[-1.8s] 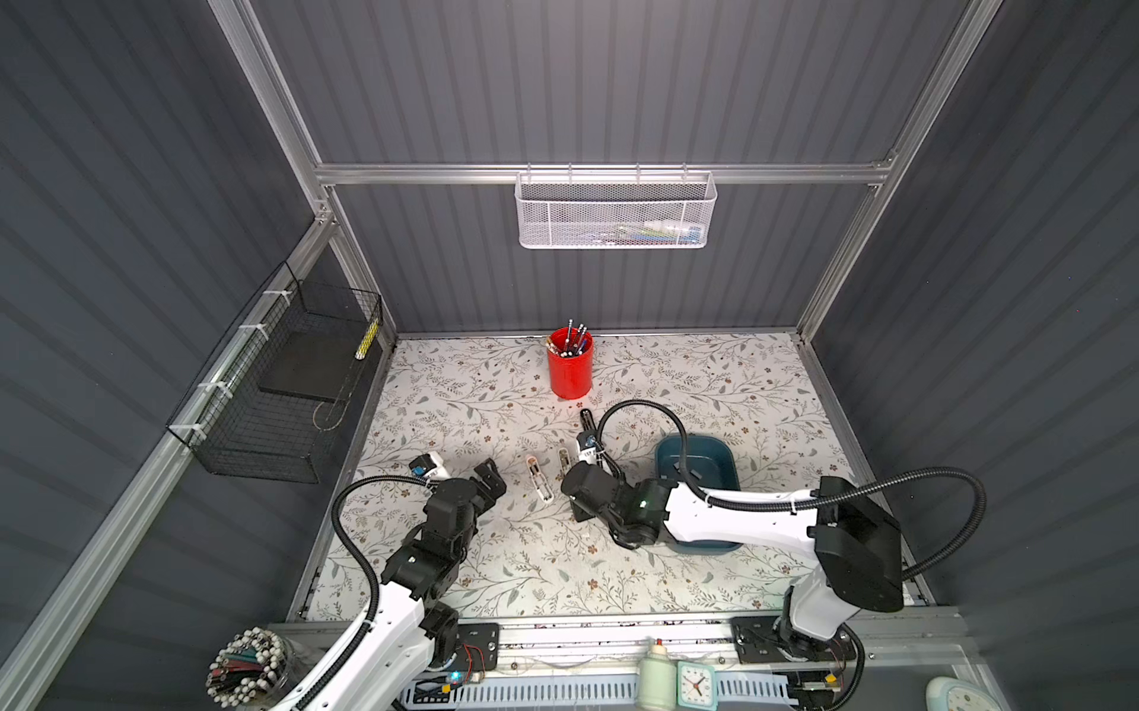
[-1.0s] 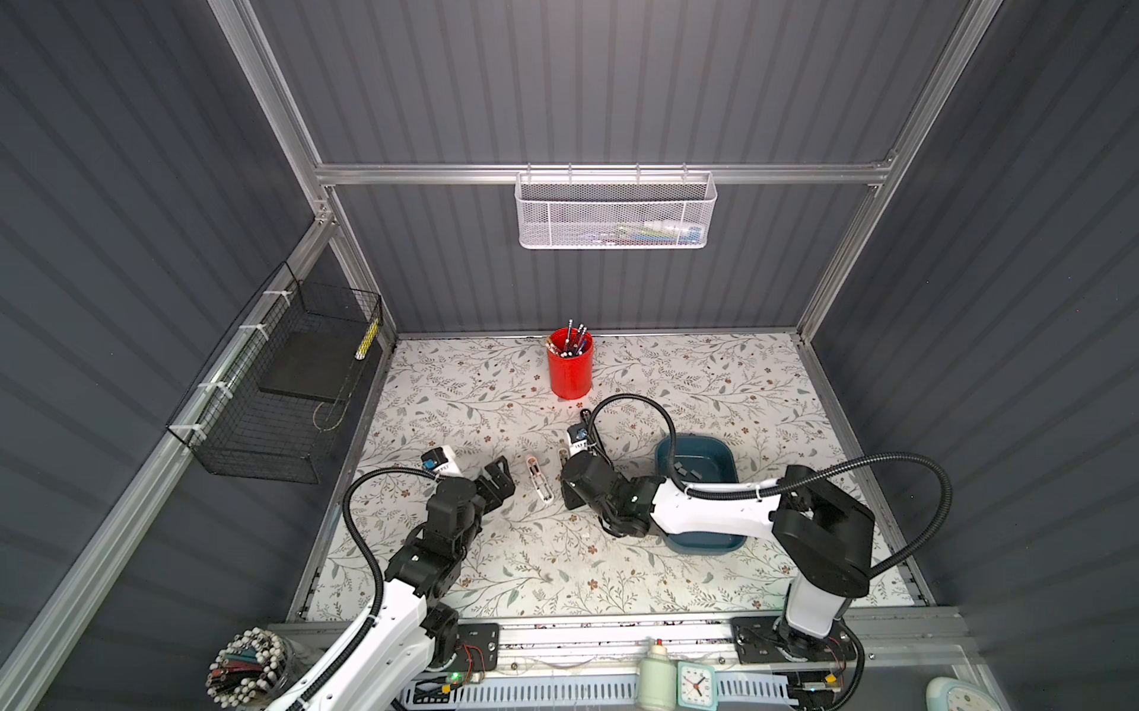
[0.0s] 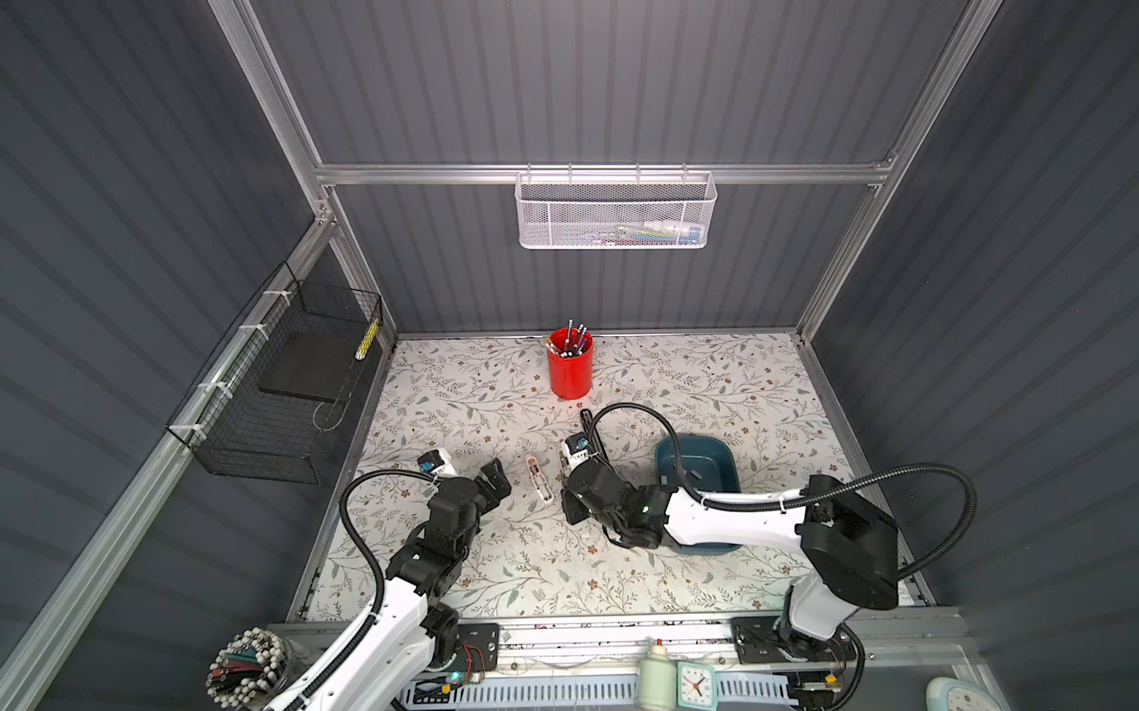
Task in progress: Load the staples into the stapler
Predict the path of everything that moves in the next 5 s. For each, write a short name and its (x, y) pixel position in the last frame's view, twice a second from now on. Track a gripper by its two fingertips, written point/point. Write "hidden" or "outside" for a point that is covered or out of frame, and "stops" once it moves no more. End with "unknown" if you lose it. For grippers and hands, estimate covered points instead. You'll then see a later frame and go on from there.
robot's left gripper: (460, 483)/(497, 461) (453, 490)/(492, 466) (450, 490)/(487, 464) (436, 489)/(472, 460) stops
robot's right gripper: (562, 483)/(566, 481) (550, 503)/(554, 500) (530, 538)/(536, 531) (522, 594)/(524, 586) (510, 627)/(511, 618) (503, 641)/(504, 630) (500, 643)/(501, 633) (501, 642)/(502, 633) (501, 635)/(501, 634) (508, 621)/(508, 619) (589, 502)/(590, 501)

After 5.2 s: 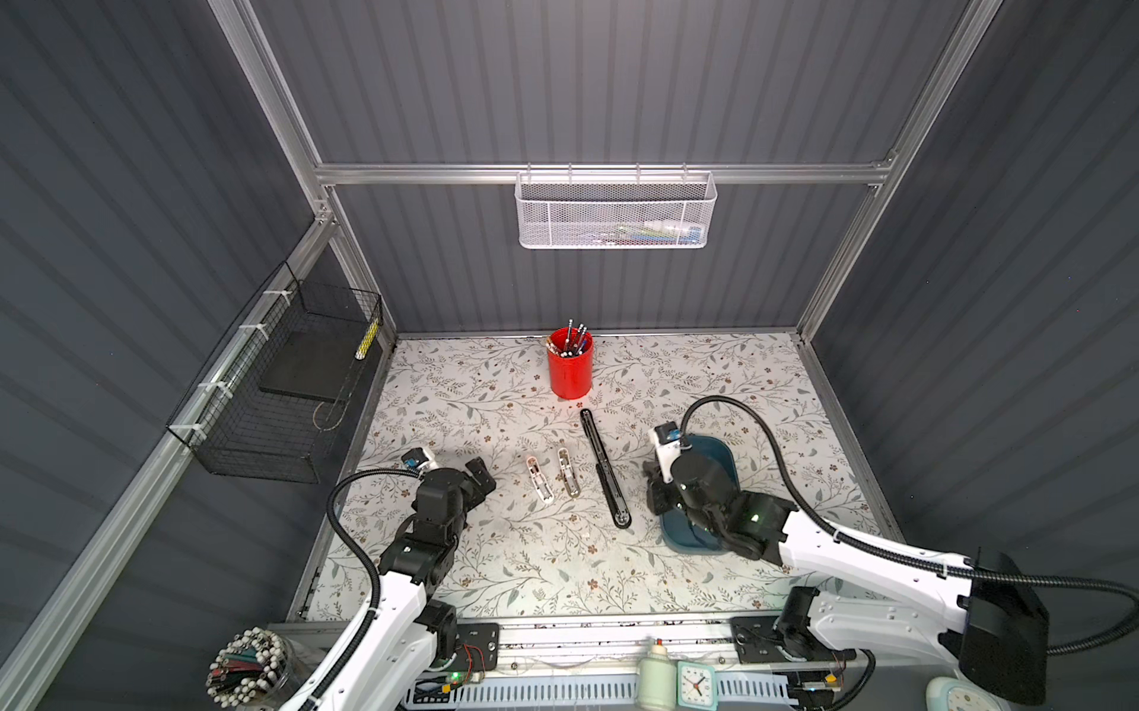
robot's right gripper: (643, 467)/(644, 466) (689, 480)/(690, 480) (699, 472)/(708, 473) (692, 474)/(702, 477) (667, 473)/(677, 475) (659, 475)/(672, 477) (658, 478)/(666, 479) (660, 479)/(669, 480) (661, 478)/(667, 478) (670, 473)/(674, 474) (652, 458)/(656, 457)

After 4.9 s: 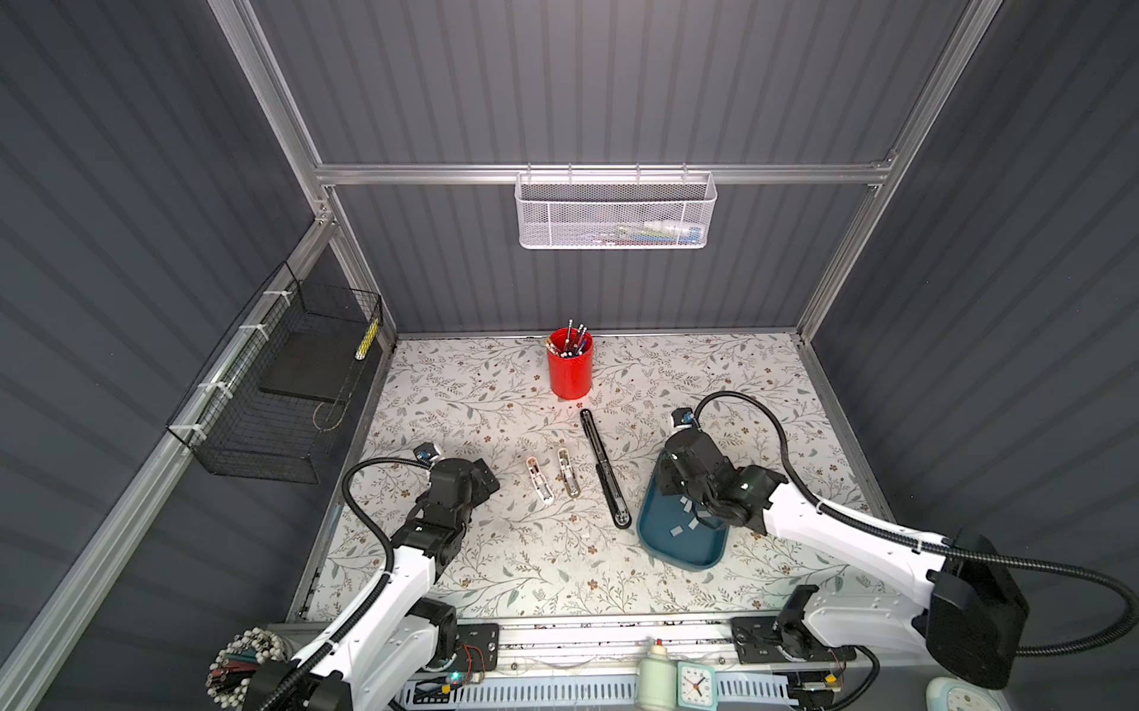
robot's right gripper: (661, 461)/(666, 461) (605, 471)/(609, 469) (569, 467)/(574, 466) stops

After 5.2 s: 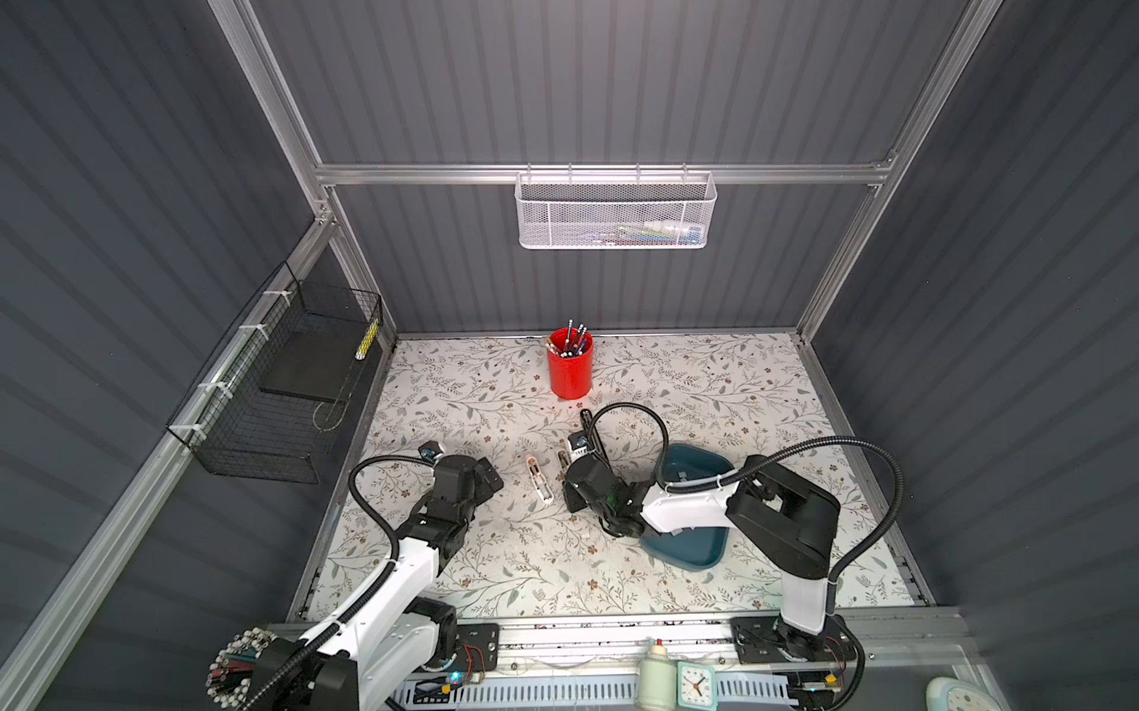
robot's right gripper: (567, 475)/(571, 473) (567, 470)/(571, 468) (560, 471)/(564, 469) (565, 470)/(569, 468) (566, 469)/(569, 467) (565, 470)/(569, 468) (566, 472)/(569, 470) (562, 472)/(565, 471) (553, 502)/(560, 495) (543, 505)/(550, 498) (551, 520)/(557, 514)

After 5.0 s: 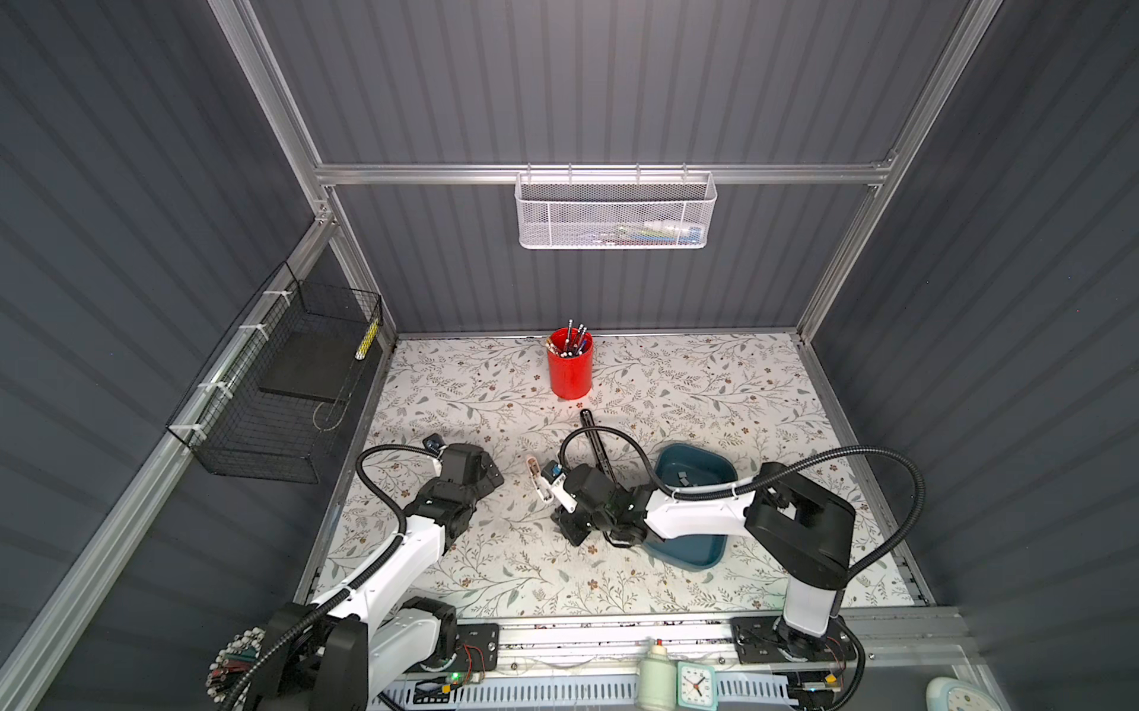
robot's right gripper: (551, 520)/(557, 514) (559, 529)/(562, 525) (562, 527)/(563, 526) (635, 482)/(636, 482) (685, 505)/(686, 505) (674, 489)/(682, 490) (679, 472)/(692, 473) stops

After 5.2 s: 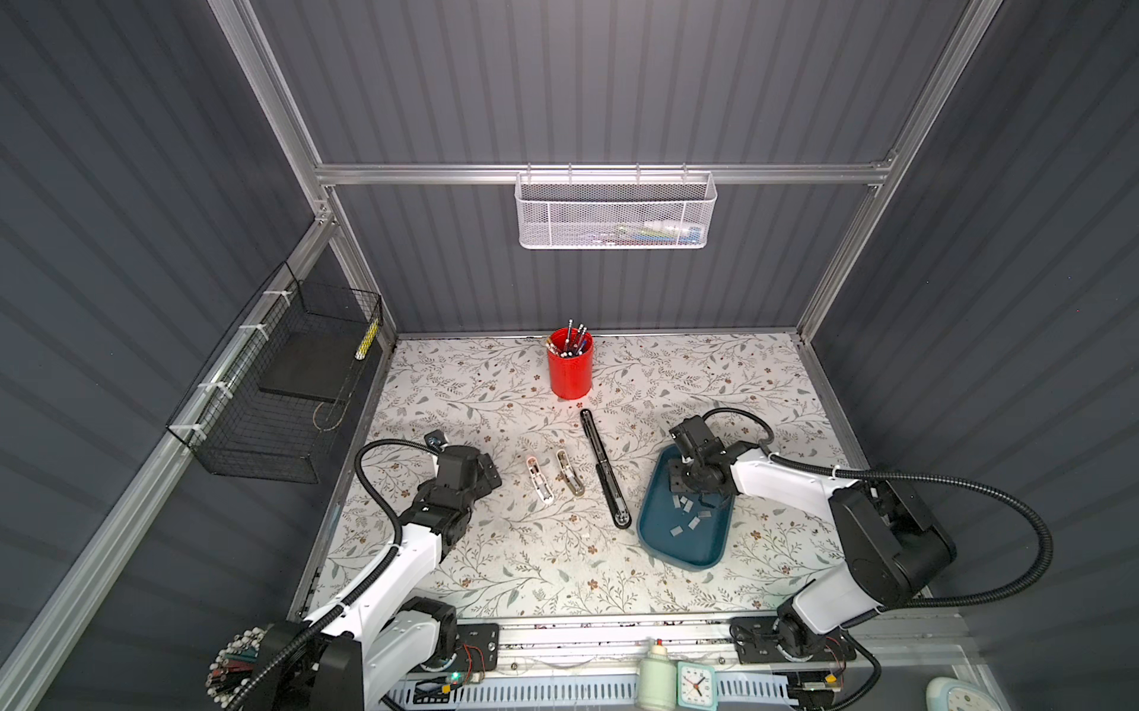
robot's right gripper: (675, 480)/(687, 480) (679, 478)/(693, 478) (681, 482)/(698, 482) (680, 484)/(693, 484) (678, 484)/(691, 485) (682, 485)/(690, 485) (683, 484)/(688, 484) (663, 458)/(668, 457) (600, 464)/(604, 463) (577, 463)/(581, 461) (567, 473)/(571, 471)

